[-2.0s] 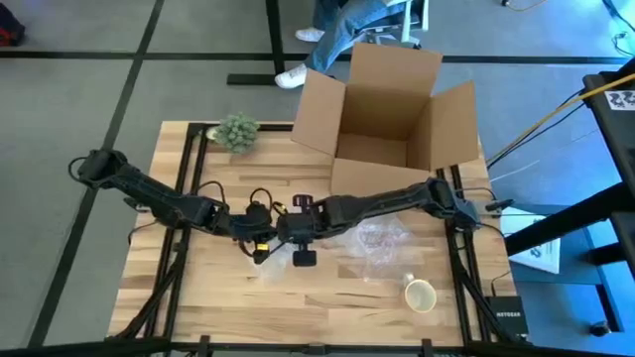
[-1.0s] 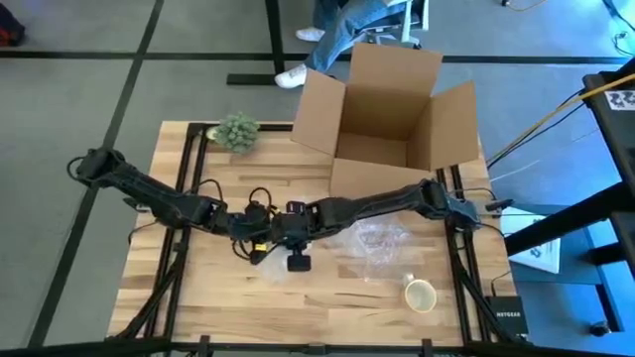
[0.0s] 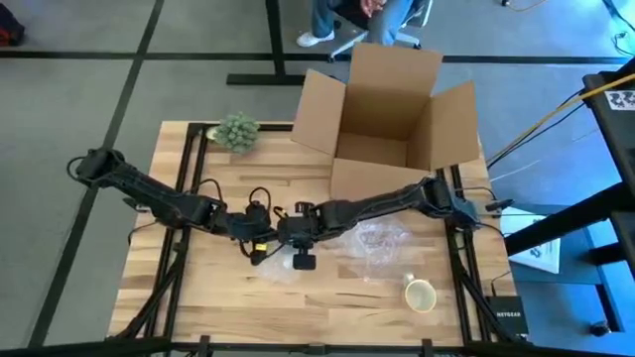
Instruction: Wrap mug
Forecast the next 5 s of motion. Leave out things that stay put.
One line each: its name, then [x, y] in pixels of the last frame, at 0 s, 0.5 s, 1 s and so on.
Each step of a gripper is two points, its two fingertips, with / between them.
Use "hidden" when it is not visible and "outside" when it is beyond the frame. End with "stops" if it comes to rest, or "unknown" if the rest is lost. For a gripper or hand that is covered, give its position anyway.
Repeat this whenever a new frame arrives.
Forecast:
left gripper: [274, 239]/[274, 229] [278, 240]/[278, 232] [282, 242]/[282, 234] [285, 242]/[285, 234] [286, 242]/[286, 234] [287, 242]/[287, 234] [288, 241]/[288, 236] [287, 242]/[287, 235] [286, 242]/[286, 235] stops
right gripper: [294, 242]/[294, 233] [292, 245]/[292, 233] [290, 248]/[290, 232] [293, 248]/[293, 230] [294, 250]/[293, 234] [291, 240]/[291, 233] [298, 222]/[299, 216] [299, 236]/[299, 226] [295, 243]/[295, 231] [291, 247]/[290, 232] [288, 248]/[287, 233]

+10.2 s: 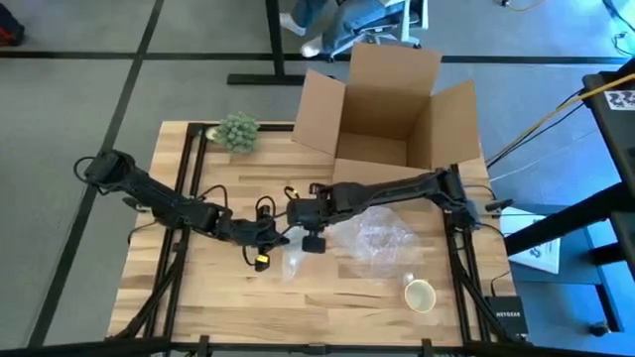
pink patterned mug: [289, 239] [289, 239] [289, 239] hidden hidden hidden hidden hidden hidden [298, 251] [298, 252]
right gripper: [301, 229]/[302, 223] [305, 228]/[306, 219] [302, 236]/[303, 221] [297, 249]/[297, 230] [299, 252]/[298, 232] [298, 251]/[297, 233] [295, 251]/[295, 236] [296, 250]/[296, 239] [299, 246]/[299, 238] [303, 238]/[303, 231] [306, 250]/[308, 239]

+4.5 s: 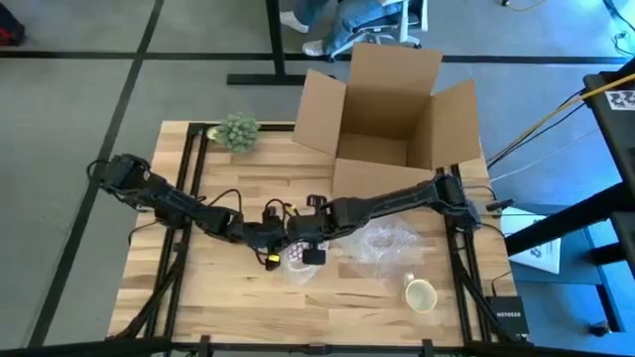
left gripper: [292, 244]/[292, 238] [292, 244]/[292, 238] [292, 249]/[293, 241] [297, 252]/[297, 245] [295, 255]/[296, 242] [290, 255]/[292, 235] [292, 257]/[296, 236] [294, 257]/[298, 239] [291, 252]/[294, 240] [292, 248]/[295, 241] [305, 250]/[306, 243]
right gripper: [303, 238]/[303, 231] [306, 250]/[308, 239] [303, 257]/[305, 244] [307, 252]/[308, 240] [302, 252]/[303, 244] [299, 252]/[300, 246] [299, 252]/[300, 246] [304, 251]/[305, 244] [311, 249]/[311, 242] [318, 250]/[318, 242] [323, 260]/[326, 251]

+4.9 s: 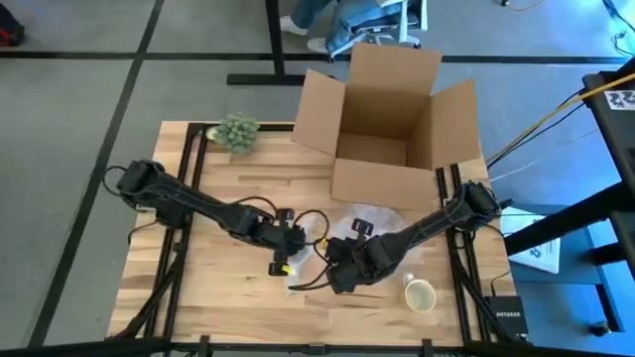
left gripper: [305, 250]/[306, 243] [305, 252]/[306, 245] [304, 254]/[306, 248] [301, 258]/[303, 251] [298, 262]/[300, 251] [293, 263]/[297, 246] [292, 260]/[296, 242] [292, 260]/[296, 241] [292, 260]/[296, 242] [292, 253]/[295, 237] [293, 255]/[295, 243]
right gripper: [323, 260]/[326, 252] [320, 260]/[326, 249] [315, 262]/[322, 248] [307, 261]/[313, 247] [303, 260]/[308, 247] [305, 261]/[308, 252] [306, 262]/[308, 254] [305, 260]/[306, 253] stops

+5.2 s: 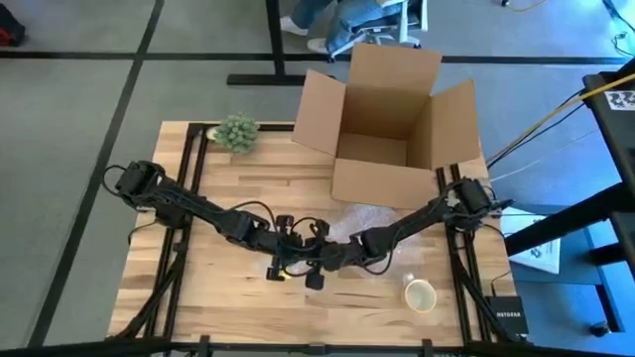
pink patterned mug: hidden [294, 252] [294, 252] hidden [294, 252] [294, 252] [294, 252] hidden [300, 247] [305, 225] [313, 188]
bubble wrap sheet: [292, 253] [293, 253] [293, 253] [293, 253] [293, 253] [293, 253] [293, 253] [293, 253] [298, 249] [306, 225] [314, 187]
left gripper: [293, 256]/[295, 245] [283, 253]/[285, 244] [284, 259]/[287, 250] [293, 258]/[296, 248] [288, 255]/[291, 245] [280, 262]/[286, 246] [278, 266]/[287, 246] [288, 267]/[296, 249] [291, 263]/[296, 248] [299, 242]/[296, 226] [311, 208]/[297, 190]
right gripper: [303, 257]/[304, 251] [303, 257]/[304, 251] [303, 257]/[304, 251] [303, 257]/[304, 251] [303, 257]/[304, 251] [303, 257]/[304, 251] [303, 257]/[304, 251] [304, 260]/[305, 248] [315, 265]/[317, 247] [327, 276]/[331, 256] [341, 292]/[348, 270]

